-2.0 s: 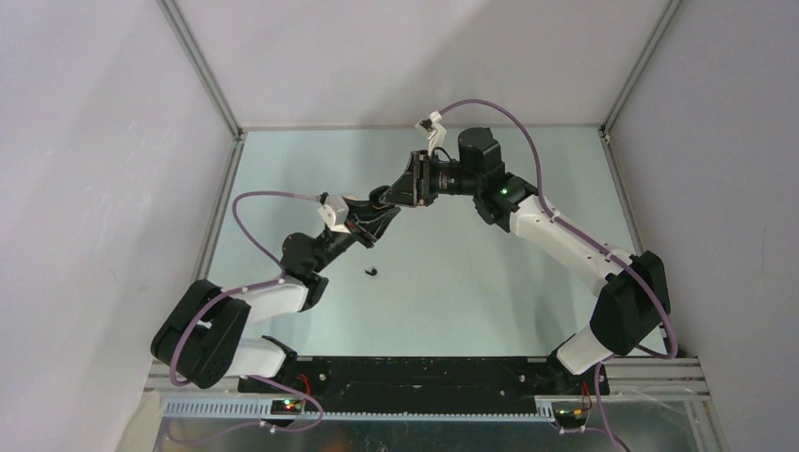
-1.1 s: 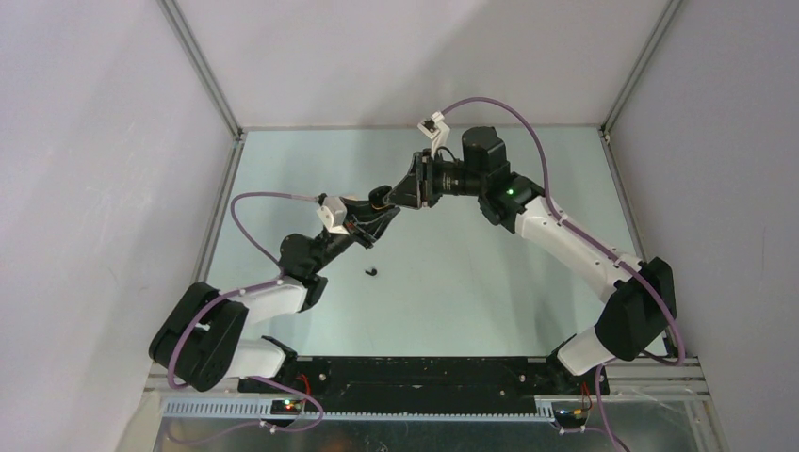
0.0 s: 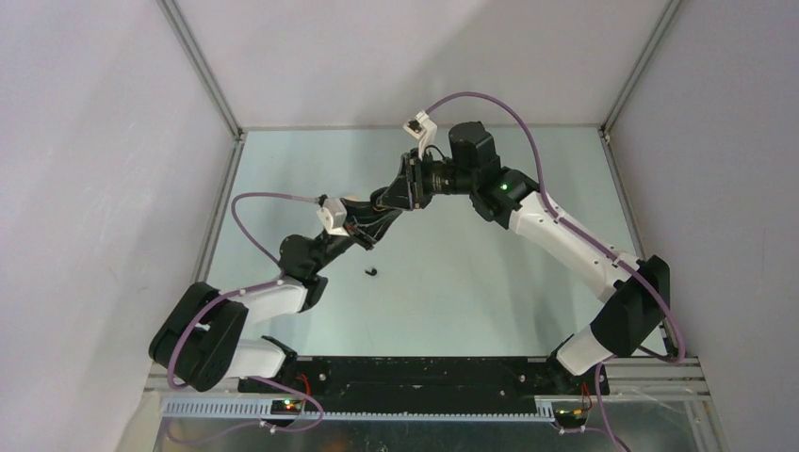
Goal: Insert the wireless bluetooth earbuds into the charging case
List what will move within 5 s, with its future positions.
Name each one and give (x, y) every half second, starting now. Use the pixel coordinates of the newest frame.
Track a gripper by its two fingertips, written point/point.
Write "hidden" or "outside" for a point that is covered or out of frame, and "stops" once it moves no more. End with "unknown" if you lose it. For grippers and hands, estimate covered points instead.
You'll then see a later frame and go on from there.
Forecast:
black charging case: (382, 200) (385, 202) (385, 204) (386, 205) (387, 206) (389, 207) (388, 207) (387, 206) (369, 196) (343, 181) (322, 189)
robot's left gripper: (396, 202)/(401, 208) (398, 204)/(403, 211) (399, 204)/(403, 211) (399, 205)/(403, 211) (401, 207)/(405, 214) (403, 209)/(407, 216) (402, 208)/(406, 215) (401, 207)/(406, 214) (401, 207)/(405, 215) (360, 182)/(366, 188) (329, 185)/(336, 191)
robot's right gripper: (378, 201)/(381, 198) (378, 201)/(381, 199) (375, 204)/(378, 201) (373, 204)/(376, 201) (372, 203)/(377, 198) (372, 192)/(376, 186) (381, 211)/(384, 206) (383, 216)/(385, 213) (385, 213)/(387, 210) (393, 203)/(396, 197) (383, 242)/(390, 235)

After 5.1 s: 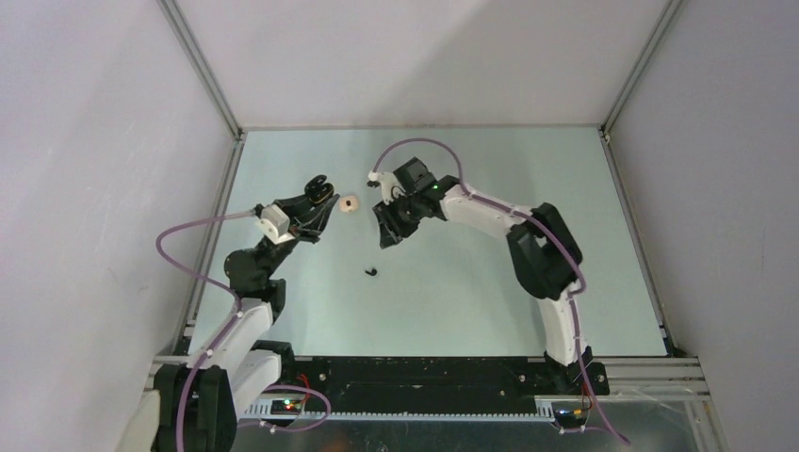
black charging case: (320, 190) (325, 198) (325, 200) (325, 201) (325, 202) (325, 203) (328, 204) (339, 208) (359, 219) (369, 234) (373, 243)
black earbud: (371, 271) (371, 271) (370, 271) (369, 272) (366, 273) (366, 273) (373, 256) (397, 211) (418, 186) hidden hidden
robot's left gripper: (330, 187)/(336, 193) (335, 196)/(342, 203) (336, 199)/(343, 206) (336, 198)/(343, 206) (336, 198)/(343, 206) (337, 200)/(343, 208) (337, 201)/(343, 208) (350, 208)/(355, 215) (373, 219)/(377, 227) (392, 236)/(393, 244) (392, 241)/(394, 249)
robot's right gripper: (382, 245)/(389, 239) (371, 261)/(382, 259) (372, 272)/(381, 271) (369, 272)/(376, 272) (367, 271)/(373, 271) (368, 271)/(370, 270) (378, 256)/(379, 255) (400, 209)/(401, 208) (425, 177)/(427, 175) (402, 209)/(403, 206) (393, 229)/(393, 226)

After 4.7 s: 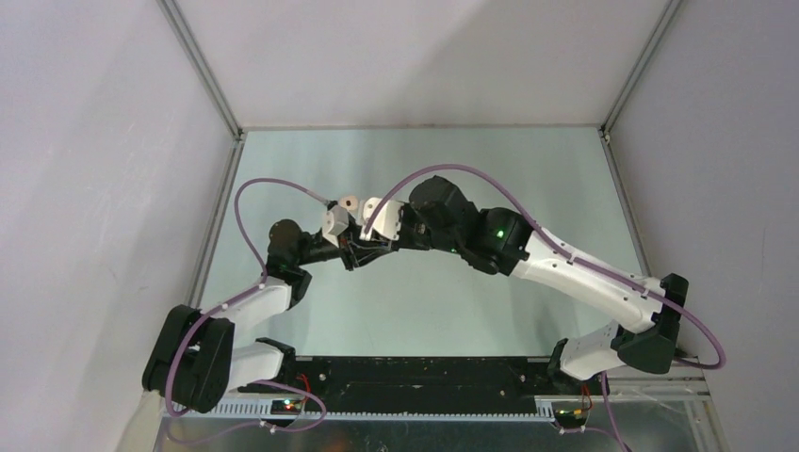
black charging case: (373, 242) (373, 244) (372, 246) (372, 248) (372, 249) (384, 256) (394, 269) (393, 277) stops
robot's left gripper: (392, 240)/(394, 247) (392, 242)/(394, 250) (393, 243)/(394, 251) (392, 244)/(394, 251) (392, 244)/(394, 252) (396, 258)/(396, 266) (400, 277)/(398, 286) stops
robot's right gripper: (396, 224)/(396, 221) (395, 230)/(395, 228) (392, 233)/(392, 230) (391, 240)/(391, 237) (392, 243)/(392, 239) (419, 206)/(424, 190) (418, 245)/(421, 229) (406, 267)/(407, 251) (403, 269)/(405, 252) (404, 271)/(404, 254) (404, 283)/(402, 265)

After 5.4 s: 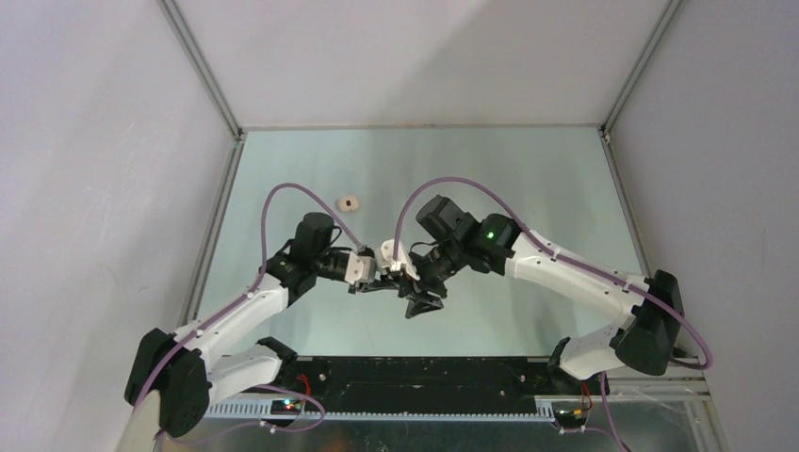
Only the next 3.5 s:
black charging case: (397, 278) (411, 238) (438, 206) (453, 202) (472, 201) (481, 199) stops
robot's left gripper: (401, 278)/(400, 287) (415, 245)/(416, 252) (452, 204)/(455, 206) (458, 211)/(462, 210) (478, 213)/(484, 212) (478, 212)/(495, 211) (444, 224)/(469, 228) (251, 164)/(290, 173)
robot's right gripper: (406, 315)/(399, 297) (457, 223)/(463, 207) (517, 216)/(529, 204) (524, 212)/(536, 201) (532, 210)/(545, 199) (532, 211)/(544, 200) (526, 216)/(549, 196) (538, 218)/(574, 197)

